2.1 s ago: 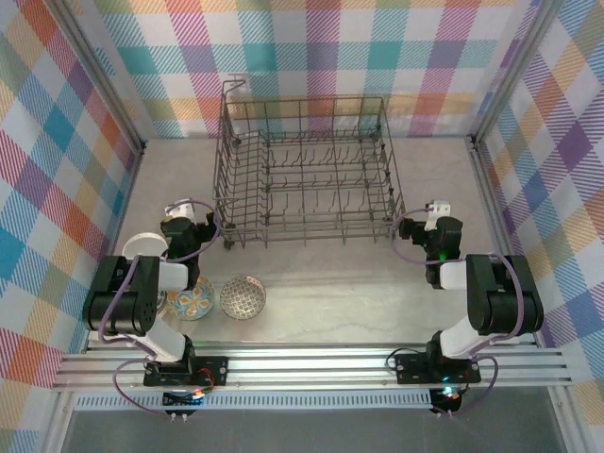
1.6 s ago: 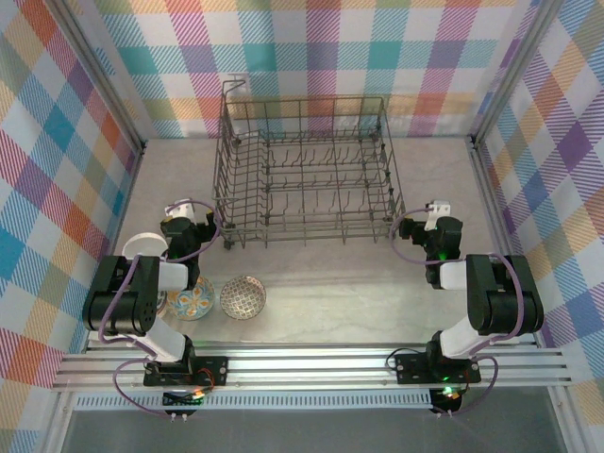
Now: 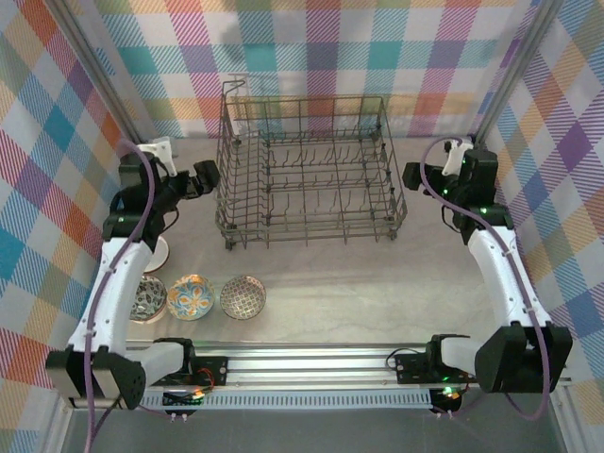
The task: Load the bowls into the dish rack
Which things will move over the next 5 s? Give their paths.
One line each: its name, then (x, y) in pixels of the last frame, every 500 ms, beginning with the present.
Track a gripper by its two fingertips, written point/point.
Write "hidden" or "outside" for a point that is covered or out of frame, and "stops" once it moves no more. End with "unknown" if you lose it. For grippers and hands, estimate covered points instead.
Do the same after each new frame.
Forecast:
gray wire dish rack: (309, 173) (310, 173) (315, 173) (334, 180) (345, 184) (345, 184) (345, 184) (345, 184) (346, 185) (348, 190) (352, 192)
robot's left gripper: (179, 172)/(212, 166) (210, 194)/(240, 188) (229, 198)/(260, 195) (267, 217)/(300, 224) (283, 217)/(319, 223) (254, 180)/(292, 179) (247, 177)/(277, 172) (263, 179)/(277, 177) (274, 187)/(280, 186) (280, 201)/(285, 199) (292, 210)/(298, 208)
robot's right gripper: (410, 168)/(443, 172) (399, 178)/(428, 184) (397, 178)/(425, 185) (401, 182)/(432, 189) (423, 190)/(452, 203) (418, 198)/(444, 216) (410, 211)/(436, 230) (408, 210)/(435, 230) (412, 209)/(439, 228) (419, 203)/(445, 224) (429, 198)/(453, 220)

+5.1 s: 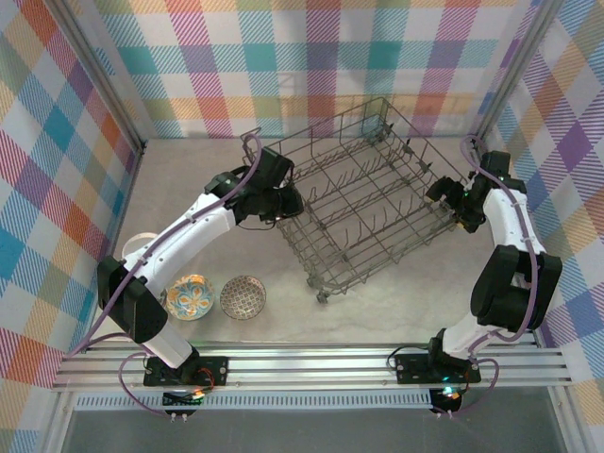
brown lattice patterned bowl: (243, 297) (243, 297) (243, 297) (243, 297) (243, 297) (243, 297) (243, 297) (245, 296) (255, 290) (260, 281) (247, 233)
robot's left gripper: (293, 211)/(300, 209) (296, 216)/(312, 213) (277, 210)/(305, 206) (228, 193)/(257, 185) (214, 237)/(236, 236) (220, 267)/(239, 268) (227, 277)/(246, 278) (229, 283)/(246, 283) (235, 286)/(244, 287) (239, 284)/(243, 284) (233, 268)/(235, 268)
robot's right gripper: (430, 198)/(454, 219) (431, 196)/(456, 217) (433, 197)/(459, 216) (451, 182)/(483, 198) (441, 174)/(473, 188) (435, 170)/(466, 183) (433, 171)/(463, 184) (432, 171)/(462, 184) (431, 173)/(461, 186) (430, 177)/(460, 190) (425, 167)/(455, 180)

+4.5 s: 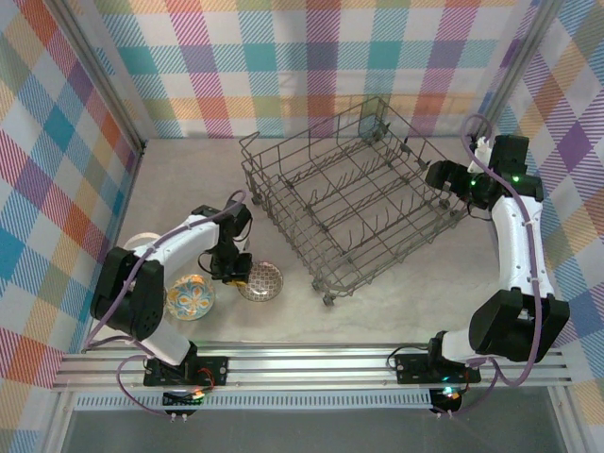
brown lattice patterned bowl: (260, 281) (247, 233) (235, 185) (279, 137) (306, 147) (328, 157) (331, 161) (332, 162) (331, 163) (340, 160) (351, 156)
robot's left gripper: (239, 284)/(243, 284) (232, 267)/(234, 267) (209, 198)/(211, 198) (252, 138)/(254, 138) (298, 149)/(299, 150) (303, 153)/(304, 153) (306, 157)/(307, 157) (308, 158)/(309, 158) (306, 158)/(307, 159) (308, 158)/(316, 160) (303, 144)/(320, 146)
robot's right gripper: (430, 177)/(460, 190) (425, 166)/(454, 179) (405, 155)/(421, 160) (384, 146)/(391, 148) (361, 141)/(365, 139) (347, 151)/(351, 149) (351, 153)/(360, 149) (353, 153)/(359, 151) (351, 159)/(353, 159) (356, 162)/(357, 162) (366, 156)/(366, 156)

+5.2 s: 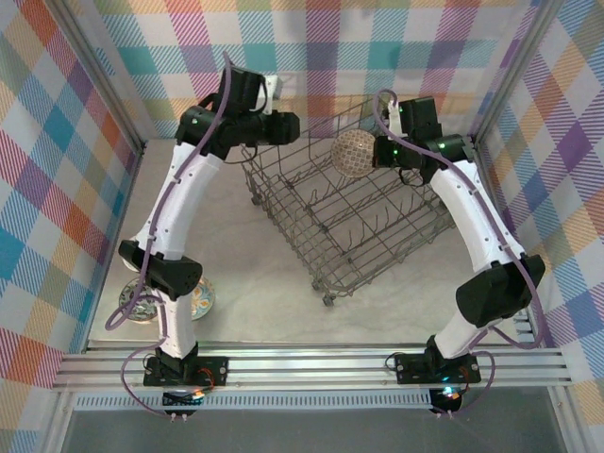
brown lattice patterned bowl: (355, 154) (384, 149) (414, 144) (430, 146) (427, 157) (423, 166) (422, 173) (420, 178) (419, 182) stops
robot's left gripper: (281, 129)/(298, 129) (260, 146)/(276, 144) (256, 146)/(272, 143) (256, 148)/(271, 145) (254, 148)/(269, 145) (254, 150)/(268, 147) (253, 153)/(268, 149) (252, 154)/(267, 151) (251, 157)/(266, 154) stops
robot's right gripper: (379, 150)/(379, 150) (432, 140)/(432, 140) (446, 140)/(446, 140) (439, 137)/(439, 137) (437, 150)/(437, 150) (436, 158)/(436, 158) (435, 160)/(435, 160) (433, 164)/(436, 162) (431, 173)/(439, 167) (429, 178)/(440, 169) (427, 182)/(440, 172)

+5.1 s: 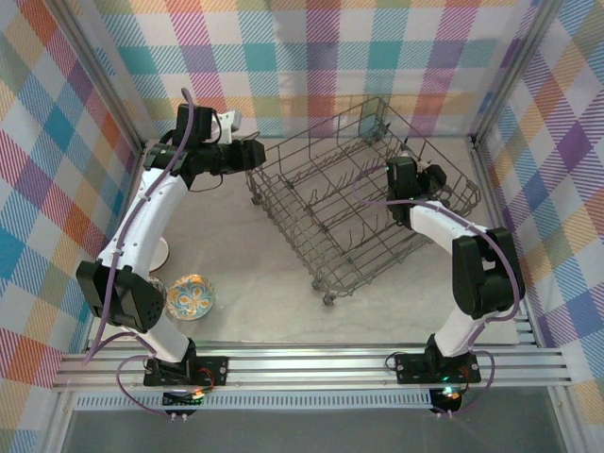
robot's left gripper: (249, 159)/(264, 155) (249, 159)/(264, 155) (249, 160)/(264, 156) (243, 168)/(260, 164) (203, 226)/(223, 217) (190, 287)/(212, 274) (194, 282)/(212, 267) (199, 281)/(210, 273) (204, 282)/(208, 278) (206, 281)/(208, 279) (208, 269)/(209, 268)
robot's right gripper: (426, 183)/(440, 174) (423, 185)/(439, 175) (414, 186)/(439, 172) (398, 177)/(429, 163) (374, 173)/(407, 167) (367, 187)/(398, 182) (361, 188)/(391, 183) (360, 188)/(389, 184) stops

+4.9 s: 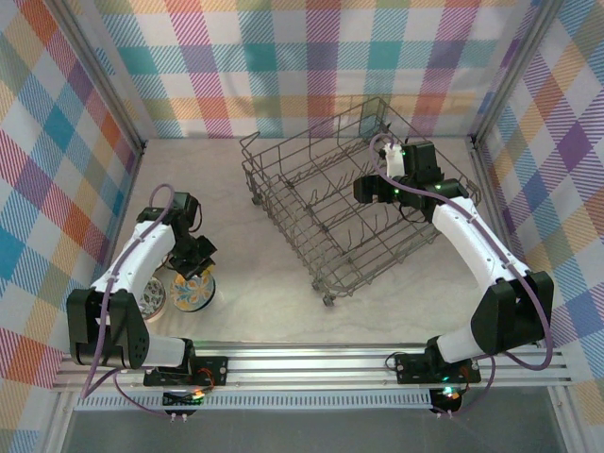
orange and blue floral bowl: (192, 288) (198, 275) (196, 240) (204, 177) (250, 137) (280, 122) (291, 118) (293, 118) stops
blue and white bowl: (193, 292) (198, 283) stops
robot's left gripper: (207, 271)/(208, 270) (209, 260)/(209, 259) (203, 229)/(203, 228) (202, 160)/(202, 160) (267, 125)/(268, 125) (298, 107)/(298, 107) (305, 110)/(305, 109) (303, 108)/(304, 107) (304, 107)/(304, 107) (308, 108)/(311, 105) (310, 116)/(324, 103)
robot's right gripper: (357, 188)/(385, 185) (355, 187)/(383, 183) (350, 176)/(377, 170) (347, 172)/(371, 165) (326, 170)/(348, 156) (303, 165)/(320, 154) (305, 139)/(321, 134) (307, 133)/(317, 130) (315, 126)/(316, 126) (319, 124)/(319, 124) (323, 131)/(323, 131)

